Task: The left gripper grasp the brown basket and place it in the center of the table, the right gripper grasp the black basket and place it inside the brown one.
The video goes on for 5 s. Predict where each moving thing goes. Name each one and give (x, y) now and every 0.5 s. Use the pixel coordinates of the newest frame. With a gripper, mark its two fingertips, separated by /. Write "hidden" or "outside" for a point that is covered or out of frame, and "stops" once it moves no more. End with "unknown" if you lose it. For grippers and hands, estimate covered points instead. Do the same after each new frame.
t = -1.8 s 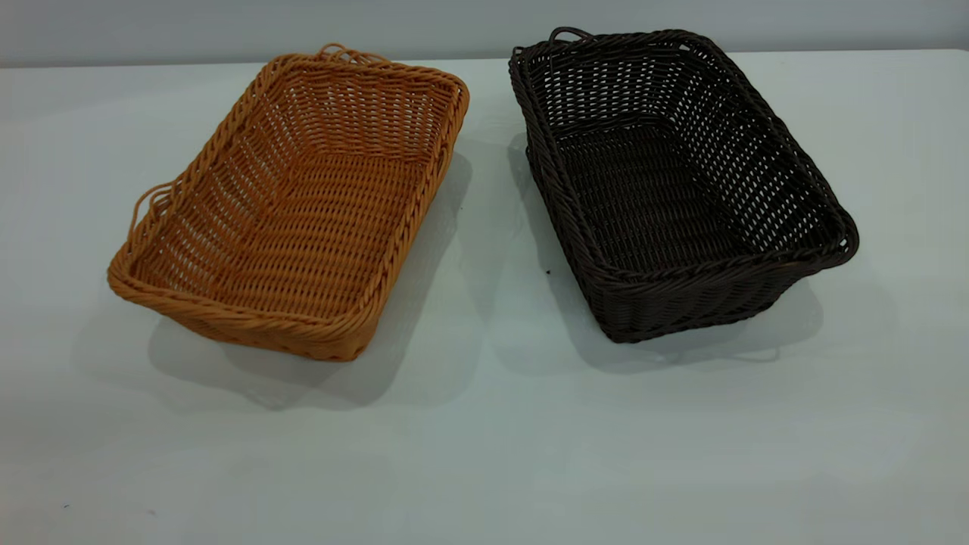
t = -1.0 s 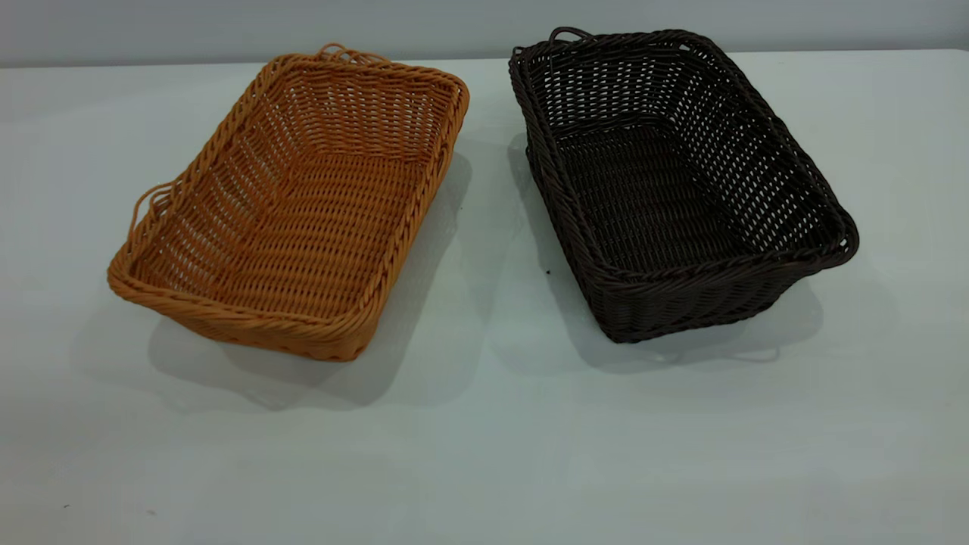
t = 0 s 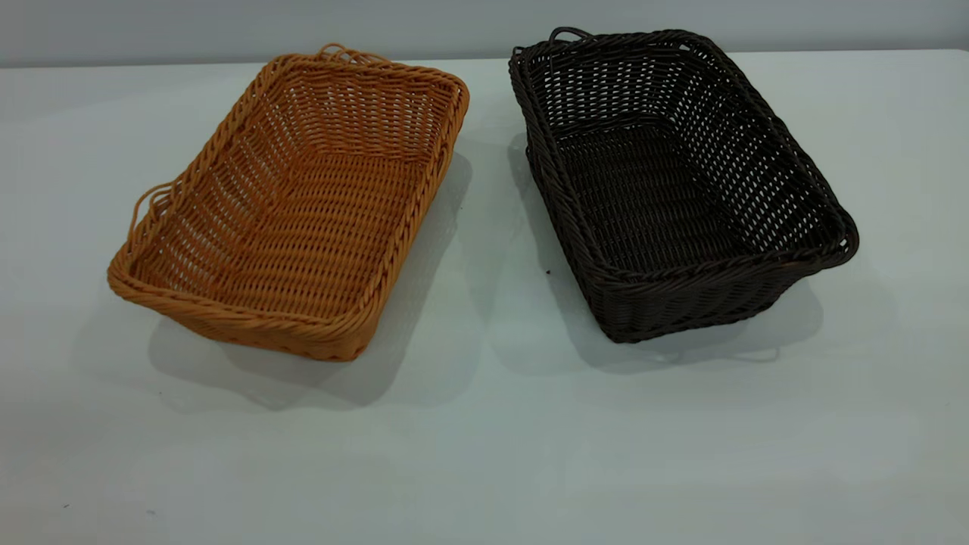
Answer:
brown wicker basket: (298, 206) (298, 206) (298, 206) (298, 206) (298, 206) (298, 206) (298, 206) (293, 205) (321, 205) (395, 226) (434, 250)
black wicker basket: (674, 185) (674, 185) (674, 185) (674, 185) (674, 185) (674, 185) (674, 185) (673, 169) (681, 94) (708, 12) (727, 3)
robot's left gripper: outside outside outside outside outside outside/(77, 67) (160, 166)/(218, 171) (198, 209)/(213, 210) (208, 180)/(215, 184) (400, 163)/(401, 173) (416, 171)/(416, 184)
robot's right gripper: outside outside (741, 269)/(811, 294) (603, 249)/(649, 322) (696, 293)/(728, 360) (680, 257)/(708, 321) (677, 255)/(705, 319) (684, 276)/(692, 296) (728, 160)/(732, 171) (812, 25)/(819, 35) (820, 0)/(826, 10)

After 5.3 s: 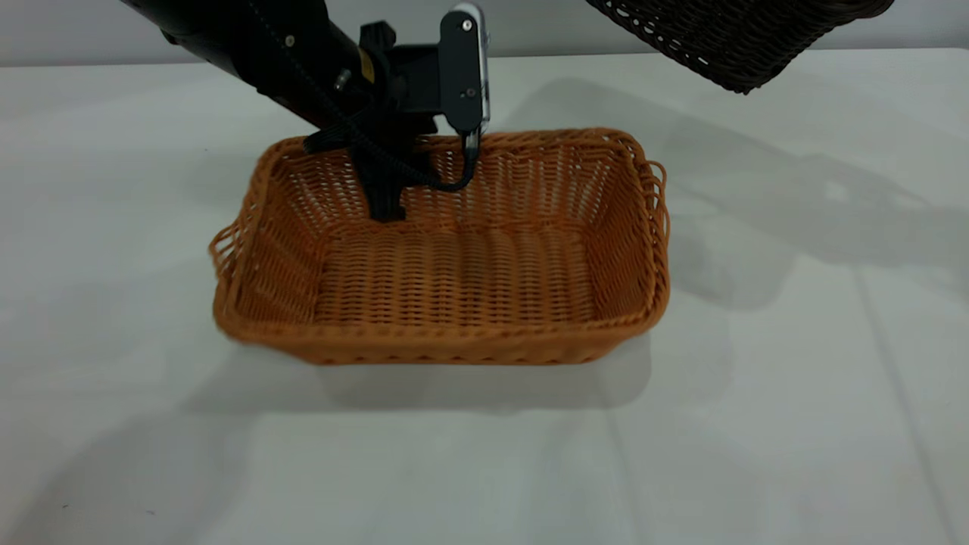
black wicker basket: (727, 3) (762, 3) (507, 38) (449, 135) (457, 195) stops
robot's left gripper: (432, 141)/(434, 179) outside/(425, 27) outside outside outside outside outside outside outside outside outside
robot's right gripper: outside/(826, 9) outside (675, 59)/(684, 67) (630, 157)/(640, 160) (623, 197)/(650, 205) (650, 52)/(717, 66) outside outside outside outside outside

